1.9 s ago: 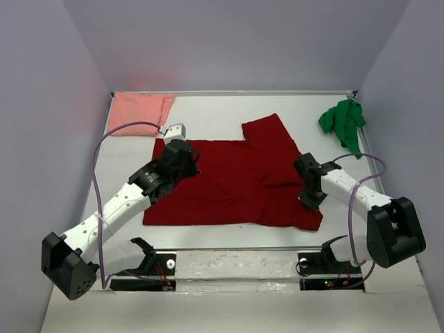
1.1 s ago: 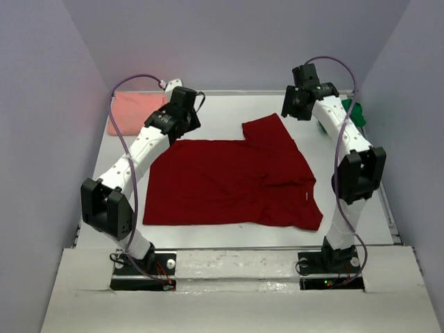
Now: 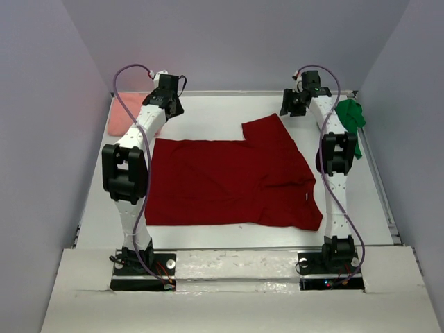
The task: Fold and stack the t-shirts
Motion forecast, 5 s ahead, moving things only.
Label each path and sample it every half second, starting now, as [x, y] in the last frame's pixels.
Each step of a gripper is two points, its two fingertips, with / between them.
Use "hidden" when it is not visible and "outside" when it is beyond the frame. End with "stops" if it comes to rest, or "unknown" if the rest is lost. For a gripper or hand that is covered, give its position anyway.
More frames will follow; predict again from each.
robot's left gripper: [169, 114]/[176, 112] [171, 116]/[178, 113] [170, 120]/[177, 117] [158, 120]/[163, 118] [144, 134]/[152, 132] [152, 138]/[160, 135] [153, 141]/[160, 138] [157, 140]/[162, 138] [163, 140]/[163, 140] [158, 141]/[158, 141] [159, 130]/[159, 130]
robot's right gripper: [280, 114]/[288, 115] [271, 118]/[279, 119] [275, 118]/[275, 118] [276, 118]/[276, 118] [276, 118]/[276, 118] [276, 118]/[276, 118] [276, 118]/[276, 118] [276, 118]/[276, 118] [276, 118]/[276, 118] [278, 116]/[278, 116] [284, 107]/[284, 107]

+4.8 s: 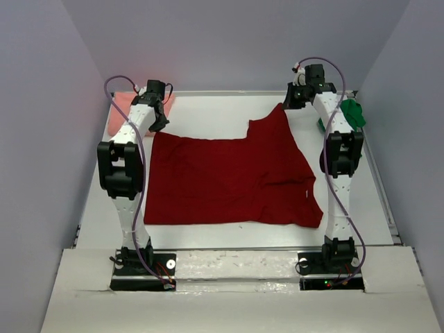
dark red t-shirt: [235, 176] [235, 177] [234, 179] [233, 182] [233, 187] [233, 191] [233, 193] stops
robot's left gripper: [157, 131]/[157, 131] [159, 134]/[159, 134] [156, 141]/[156, 141] [151, 148]/[151, 148] [147, 157]/[147, 157] [147, 160]/[147, 160] [152, 166]/[152, 166] [150, 177]/[150, 177] [151, 184]/[152, 184] [147, 188]/[147, 188] [143, 190]/[144, 190]
robot's right gripper: [282, 108]/[282, 108] [288, 112]/[288, 112] [284, 119]/[284, 119] [293, 124]/[293, 124] [297, 143]/[297, 143] [300, 149]/[300, 149] [295, 157]/[295, 157] [298, 160]/[298, 160] [300, 167]/[300, 167] [300, 174]/[300, 174] [297, 184]/[306, 186]

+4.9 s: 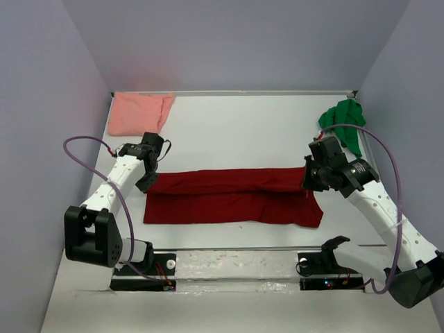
dark red t-shirt: [233, 196] [233, 196] [233, 196] [233, 196] [233, 196] [233, 196] [232, 195] [232, 186] [231, 178] stops
robot's left gripper: [143, 190]/[144, 189] [134, 187]/[138, 182] [140, 188]/[146, 183] [164, 170]/[171, 166] [176, 173]/[183, 170] [180, 179]/[187, 177] [179, 182]/[186, 179] [178, 177]/[184, 175] [177, 175]/[183, 173] [173, 180]/[179, 177] [174, 179]/[180, 177]
robot's right gripper: [302, 185]/[302, 185] [294, 181]/[310, 184] [288, 174]/[299, 176] [282, 168]/[282, 168] [275, 171]/[275, 171] [272, 174]/[272, 174] [270, 174]/[270, 174] [265, 164]/[265, 164] [268, 149]/[268, 149] [272, 133]/[274, 133] [261, 157]/[267, 156]

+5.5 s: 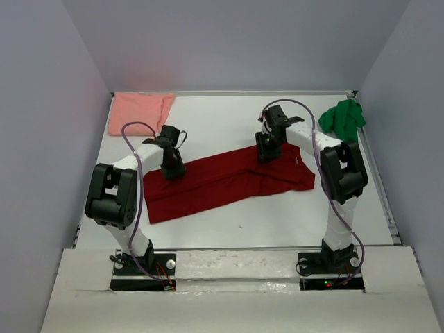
robot's right gripper: [258, 161]/[264, 161] [254, 153]/[260, 152] [254, 156]/[259, 156] [256, 156]/[262, 155] [264, 173]/[270, 172] [264, 182]/[270, 181] [253, 163]/[259, 163] [261, 154]/[266, 154] [266, 167]/[271, 168] [266, 188]/[271, 188] [272, 173]/[272, 173]

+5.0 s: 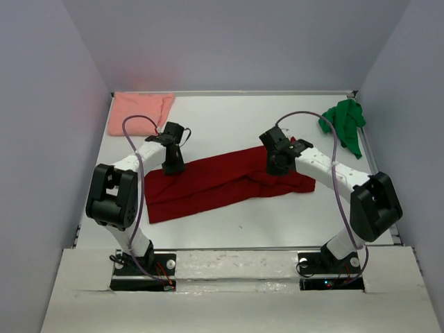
dark red t-shirt: [230, 179] [230, 179] [230, 179] [231, 179] [233, 177] [237, 175] [264, 190] stops
robot's left gripper: [173, 174]/[180, 172] [178, 170]/[178, 170] [180, 179]/[180, 179] [184, 191]/[184, 191] [189, 193]/[189, 193] [220, 206]/[220, 206] [271, 226]/[271, 226] [265, 214]/[265, 214] [248, 190]/[248, 190] [253, 136]/[253, 136] [260, 149]/[260, 149]
robot's right gripper: [272, 173]/[272, 173] [273, 161]/[273, 161] [285, 161]/[285, 161] [281, 162]/[281, 162] [276, 155]/[276, 155] [264, 137]/[264, 137] [259, 132]/[259, 132] [263, 129]/[263, 129] [276, 133]/[276, 133] [282, 144]/[282, 144] [287, 152]/[287, 152]

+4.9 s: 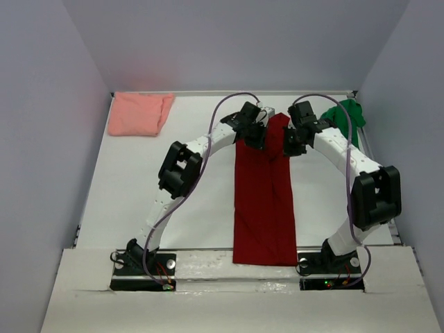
dark red t-shirt: [264, 190] [262, 187] [261, 185] [254, 178] stops
robot's left gripper: [264, 149]/[264, 149] [257, 139]/[257, 139] [247, 136]/[247, 136] [237, 131]/[237, 131] [236, 116]/[236, 116] [232, 130]/[232, 130] [208, 117]/[208, 117] [222, 198]/[223, 198] [223, 224]/[224, 224] [241, 240]/[242, 240] [239, 236]/[239, 236]
robot's right gripper: [285, 155]/[285, 155] [290, 149]/[290, 149] [291, 152]/[291, 152] [291, 154]/[291, 154] [289, 159]/[289, 159] [284, 175]/[293, 176] [282, 180]/[291, 182] [282, 195]/[291, 199] [289, 212]/[296, 217] [286, 221]/[294, 226] [285, 221]/[292, 225]

